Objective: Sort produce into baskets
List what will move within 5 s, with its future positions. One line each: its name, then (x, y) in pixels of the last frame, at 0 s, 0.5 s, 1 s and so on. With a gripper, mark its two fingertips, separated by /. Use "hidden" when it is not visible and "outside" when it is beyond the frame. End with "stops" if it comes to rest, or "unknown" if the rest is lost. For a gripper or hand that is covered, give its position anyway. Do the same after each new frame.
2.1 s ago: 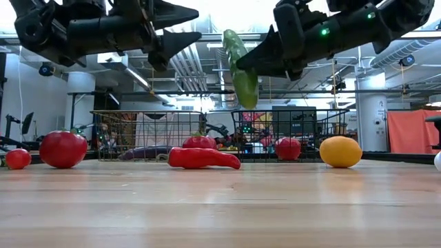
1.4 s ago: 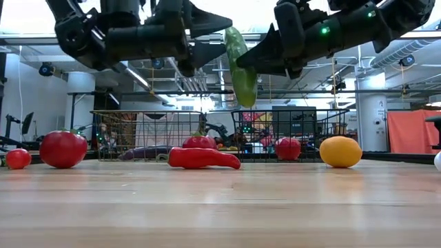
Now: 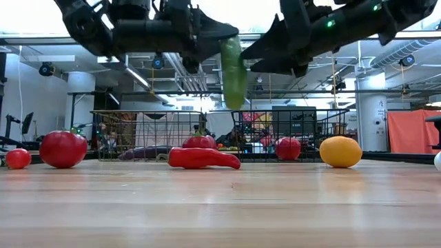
green cucumber: (234, 70) (186, 62) (160, 83) (154, 108) (152, 120) (152, 132) (152, 135) (158, 152) stops
robot's left gripper: (235, 39)/(236, 32) (193, 42)/(195, 39) (175, 66)/(178, 68) (173, 101)/(174, 103) (168, 113)/(168, 116) (175, 125)/(174, 127) (175, 130)/(174, 132) (176, 129)/(175, 131) (176, 105)/(179, 105) (174, 70)/(177, 68) (166, 59)/(169, 53)
robot's right gripper: (242, 56)/(251, 69) (255, 40)/(262, 55) (255, 43)/(262, 57) (255, 43)/(262, 57) (255, 43)/(262, 57) (255, 44)/(262, 58) (255, 44)/(262, 59) (255, 44)/(263, 59) (255, 43)/(263, 59) (260, 58)/(269, 74) (288, 75)/(302, 84)

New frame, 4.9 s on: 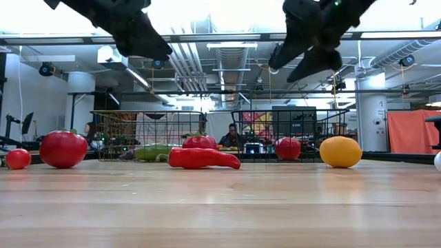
yellow-orange mango: (340, 152) (340, 152) (340, 152) (340, 152) (339, 152) (282, 94) (271, 84) (292, 105) (302, 120) (304, 132) (312, 144)
robot's left gripper: (168, 58)/(170, 53) (161, 61)/(166, 55) (160, 63)/(165, 58) (161, 63)/(165, 57) (161, 63)/(165, 57) (164, 63)/(169, 57) (165, 67)/(170, 61) stops
robot's right gripper: (275, 69)/(289, 81) (329, 96)/(345, 97) (328, 128)/(346, 127) (329, 151)/(348, 150) (332, 151)/(345, 151) (269, 85)/(282, 94) (260, 85)/(271, 87) (292, 106)/(302, 105) (300, 125)/(311, 123) (299, 132)/(310, 129) (298, 132)/(311, 129)

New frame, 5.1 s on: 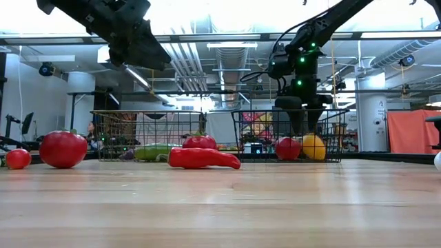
robot's left gripper: (164, 67)/(169, 61) (156, 69)/(159, 62) (120, 83)/(124, 71) (102, 74)/(106, 65) (24, 91)/(24, 84) outside outside outside outside outside outside
robot's right gripper: (297, 131)/(310, 128) (283, 107)/(296, 108) (273, 85)/(285, 89) (270, 81)/(281, 87) (270, 75)/(279, 83) (269, 75)/(278, 82) (269, 75)/(278, 82) stops

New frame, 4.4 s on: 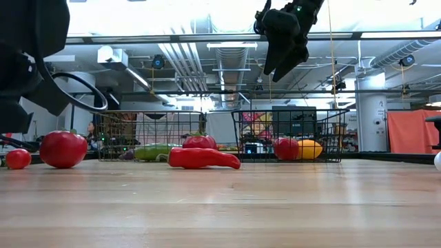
yellow corn cob: hidden hidden hidden (105, 77) (141, 63) (153, 96) (154, 117) hidden hidden hidden hidden
robot's left gripper: outside outside (39, 123)/(31, 125) (136, 66)/(132, 69) (157, 57)/(156, 59) (162, 96)/(161, 97) (165, 119)/(163, 119) (165, 124)/(163, 124) (165, 119)/(164, 119) (171, 78)/(171, 76) (152, 77)/(152, 75)
robot's right gripper: (267, 74)/(275, 81) (267, 74)/(275, 81) (267, 74)/(274, 81) (274, 77)/(282, 84) (294, 83)/(302, 88) (294, 83)/(303, 88) (293, 83)/(304, 88) (293, 83)/(303, 88) (293, 83)/(303, 88) (297, 72)/(311, 83) (338, 58)/(353, 72)

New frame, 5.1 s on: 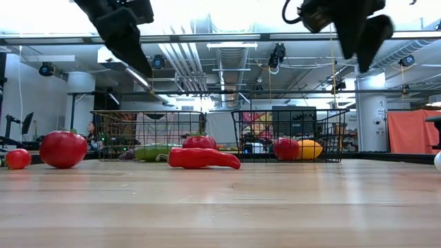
robot's left gripper: (150, 75)/(150, 73) (150, 67)/(148, 63) (153, 67)/(152, 63) (158, 67)/(158, 64) (161, 79)/(161, 77) (162, 81)/(162, 79) (163, 81)/(163, 79) (163, 81)/(163, 79) (163, 81)/(163, 79) (167, 78)/(167, 75) (169, 76)/(169, 73)
robot's right gripper: (351, 57)/(366, 70) (424, 46)/(434, 60) outside outside outside outside outside outside outside (440, 129)/outside (440, 129)/outside

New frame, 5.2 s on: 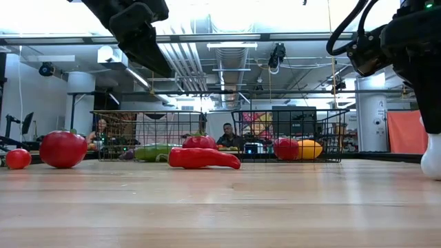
white garlic bulb: (438, 154) (416, 143) (351, 119) (287, 96) (222, 72) (220, 68) (219, 69) (209, 73) (170, 72) (144, 97) (134, 108)
robot's left gripper: (169, 76)/(169, 73) (173, 74)/(174, 71) (191, 66)/(190, 57) (200, 55)/(198, 40) (220, 72)/(221, 63) (227, 79)/(228, 72) (225, 81)/(227, 75) (212, 86)/(214, 82) (169, 78)/(173, 80) (142, 106)/(148, 108) (126, 112)/(130, 116)
robot's right gripper: (440, 130)/outside (406, 122)/(408, 123) (286, 91)/(288, 93) (240, 67)/(242, 69) (228, 55)/(229, 58) (225, 50)/(226, 53) (224, 49)/(228, 56) (230, 31)/(236, 43) (235, 34)/(241, 46) (233, 41)/(240, 51) (233, 44)/(240, 54)

